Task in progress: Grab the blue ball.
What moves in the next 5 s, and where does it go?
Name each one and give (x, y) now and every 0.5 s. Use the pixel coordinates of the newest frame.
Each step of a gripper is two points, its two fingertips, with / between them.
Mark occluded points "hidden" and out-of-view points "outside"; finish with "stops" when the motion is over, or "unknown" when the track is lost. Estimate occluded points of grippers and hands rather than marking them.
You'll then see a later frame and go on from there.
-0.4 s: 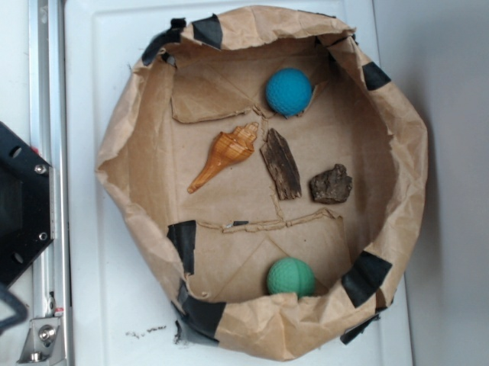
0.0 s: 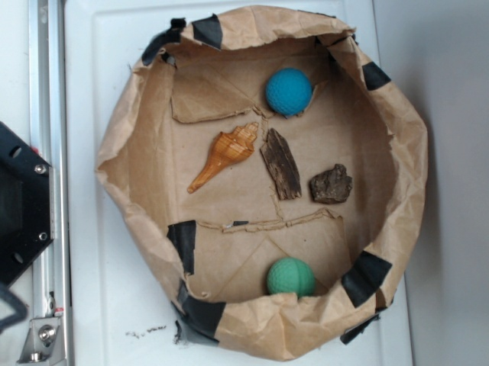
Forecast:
blue ball: (288, 91) (288, 91) (288, 91) hidden hidden hidden hidden hidden hidden hidden (245, 154)
black robot gripper: outside outside (281, 126)/(284, 204) (283, 107)/(289, 181) (286, 76)/(296, 143) (285, 74)/(297, 135) (285, 71)/(298, 126) (284, 69)/(299, 118) (272, 88)/(281, 138) (256, 112)/(258, 166) (247, 126)/(244, 183)

